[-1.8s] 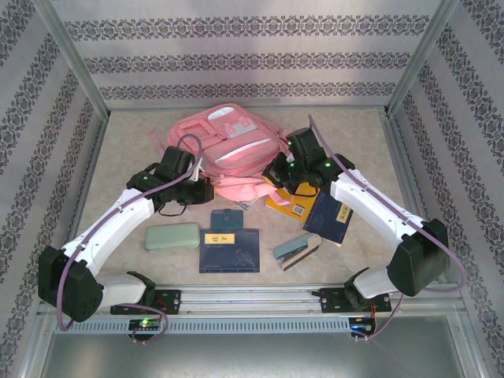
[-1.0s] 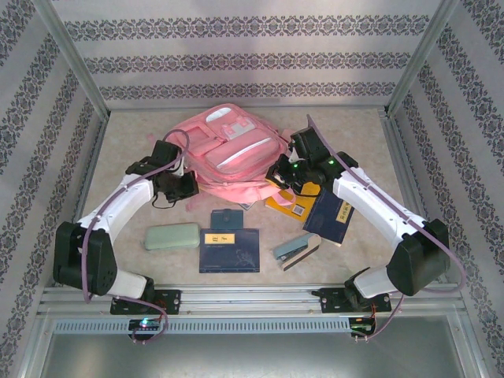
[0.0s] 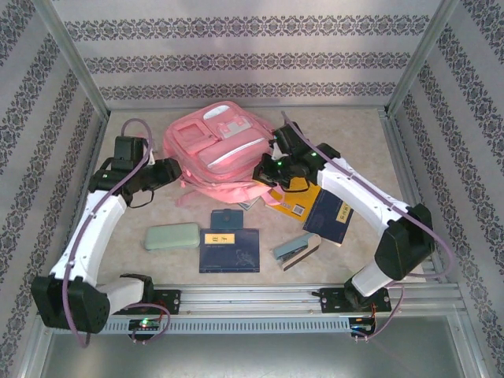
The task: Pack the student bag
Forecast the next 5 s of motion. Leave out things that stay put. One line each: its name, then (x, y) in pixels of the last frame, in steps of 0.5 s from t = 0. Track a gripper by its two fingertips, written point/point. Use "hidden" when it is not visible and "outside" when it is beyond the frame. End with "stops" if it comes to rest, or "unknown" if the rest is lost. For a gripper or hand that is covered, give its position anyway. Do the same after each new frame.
pink backpack: (220, 150) (202, 151) (199, 158) (197, 166) stops
light blue stapler: (297, 251) (297, 251) (297, 251) (297, 251) (297, 251) (293, 249) (286, 247) (284, 246) (286, 240) (289, 234) (284, 227)
robot's left gripper: (167, 176)/(179, 170) (156, 179)/(172, 173) (164, 184)/(177, 179) (195, 218)/(208, 218) (200, 216)/(215, 218) (198, 209)/(213, 212) (198, 209)/(213, 211) (197, 208)/(212, 211) (197, 207)/(212, 209) (202, 178)/(219, 178) (220, 178)/(229, 177)
robot's right gripper: (254, 179)/(255, 179) (227, 180)/(228, 180) (236, 197)/(242, 196) (247, 186)/(261, 183) (298, 224)/(311, 229) (306, 251)/(315, 260) (295, 243)/(302, 250) (289, 244)/(297, 249) (289, 247)/(293, 249) (296, 240)/(298, 241) (291, 228)/(294, 229)

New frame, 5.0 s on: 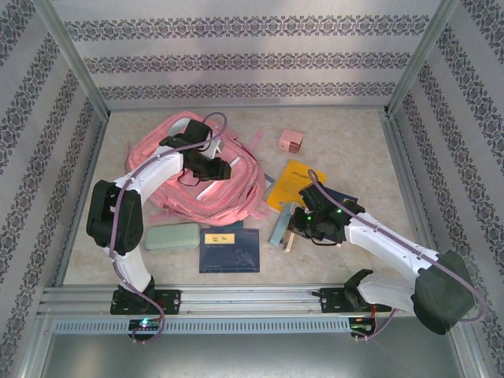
light blue stapler: (284, 227) (275, 206) hidden hidden hidden hidden (231, 171) (221, 171) (212, 172) hidden hidden
robot's left gripper: (220, 178)/(229, 177) (225, 175)/(226, 175) (211, 155)/(211, 155) (199, 156)/(213, 156) (213, 168)/(231, 175) (221, 173)/(227, 177) (203, 148)/(203, 148) (204, 143)/(205, 143) (217, 139)/(218, 139) (211, 128)/(211, 129) (211, 139)/(212, 139)
robot's right gripper: (291, 228)/(294, 229) (282, 207)/(284, 208) (272, 173)/(274, 174) (235, 168)/(237, 171) (232, 163)/(233, 165) (233, 163)/(234, 165) (235, 164)/(237, 166) (225, 179)/(227, 180) (215, 166)/(216, 168) (195, 146)/(205, 158) (204, 159)/(217, 163)

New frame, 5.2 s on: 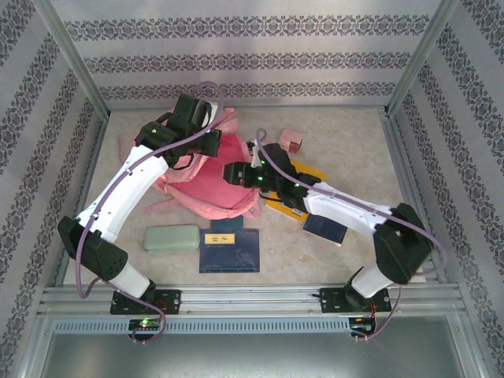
robot's left gripper: (213, 141)/(214, 141) (221, 157)/(222, 157) (222, 156)/(222, 156) (220, 153)/(221, 153) (220, 153)/(221, 153) (220, 153)/(221, 153) (220, 153)/(220, 153) (219, 152)/(220, 152) (219, 152)/(220, 152) (213, 141)/(213, 141) (210, 145)/(210, 145)
robot's right gripper: (224, 170)/(236, 171) (281, 146)/(297, 150) (285, 129)/(302, 132) (280, 135)/(296, 138) (280, 135)/(300, 138) (282, 128)/(302, 136) (276, 133)/(296, 141) (277, 143)/(294, 149) (279, 140)/(294, 145) (270, 120)/(288, 120) (290, 134)/(308, 130)

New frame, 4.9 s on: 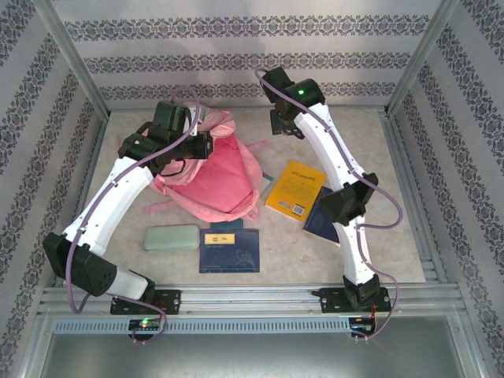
pink backpack: (201, 161) (204, 168) (203, 168) (203, 169) (204, 167) (204, 164) (200, 161) (187, 150) (177, 155) (179, 158) (180, 159)
robot's left gripper: (210, 144)/(211, 144) (206, 140)/(206, 140) (205, 143)/(206, 143) (211, 139)/(211, 139) (213, 138)/(213, 138) (216, 139)/(217, 139) (200, 129)/(201, 129) (190, 118)/(191, 118) (203, 151)/(203, 151) (222, 182)/(222, 182) (223, 192)/(223, 192)
robot's right gripper: (283, 127)/(302, 124) (297, 173)/(315, 169) (248, 175)/(262, 175) (211, 170)/(224, 176) (196, 140)/(212, 149) (206, 152)/(224, 155) (262, 172)/(269, 172) (273, 179)/(278, 179) (261, 165)/(271, 167) (260, 173)/(272, 174) (256, 181)/(267, 183)

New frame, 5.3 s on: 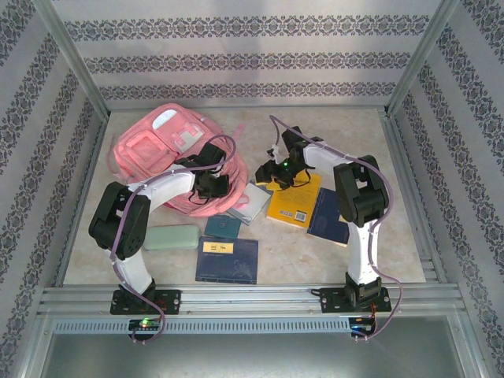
small white notebook: (249, 203) (249, 202) (256, 198) (272, 206) (273, 207) (274, 204) (274, 203) (276, 198) (277, 189) stops
yellow book: (295, 198) (295, 198) (295, 199) (312, 208) stops
navy book with yellow label: (333, 217) (333, 217) (334, 217) (350, 226) stops
robot's left gripper: (223, 193)/(224, 193) (216, 173)/(230, 172) (240, 206)/(248, 207) (245, 210)/(250, 211) (267, 217)/(267, 217) (258, 201)/(259, 201) (262, 205)/(262, 205) (274, 225)/(274, 225) (259, 202)/(259, 202) (253, 200)/(254, 200) (252, 201)/(252, 201)
robot's right gripper: (256, 184)/(267, 188) (259, 188)/(266, 189) (264, 185)/(266, 186) (282, 193)/(288, 195) (287, 175)/(292, 178) (286, 171)/(294, 174) (286, 172)/(293, 174) (291, 175)/(298, 177) (289, 169)/(300, 171) (283, 172)/(295, 173) (278, 178)/(288, 180)

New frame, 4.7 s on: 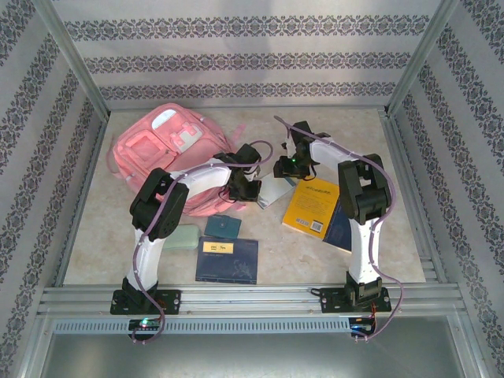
pink backpack: (179, 159) (179, 159) (178, 159) (178, 159) (178, 159) (178, 159) (181, 160) (187, 162) (194, 165) stops
small white notebook: (276, 189) (273, 191) (270, 192) (268, 193) (272, 192) (279, 192) (282, 194) (278, 185) (272, 173) (262, 171) (253, 169)
teal wallet: (223, 227) (223, 227) (223, 227) (223, 227) (223, 227) (223, 227) (223, 227) (226, 227) (230, 228) (233, 230) (237, 232)
robot's left gripper: (254, 200)/(254, 200) (251, 201)/(252, 201) (247, 201)/(247, 201) (246, 201)/(247, 201) (245, 194)/(251, 195) (207, 163)/(221, 162) (201, 175)/(211, 173) (209, 172)/(209, 172) (208, 148)/(208, 148) (208, 158)/(220, 155) (215, 168)/(235, 173)
robot's right gripper: (277, 177)/(288, 177) (280, 175)/(290, 179) (278, 172)/(286, 178) (268, 186)/(276, 192) (278, 188)/(280, 189) (287, 190)/(290, 191) (289, 191)/(292, 193) (289, 190)/(292, 191) (282, 171)/(285, 174) (256, 162)/(256, 165) (251, 157)/(251, 160)

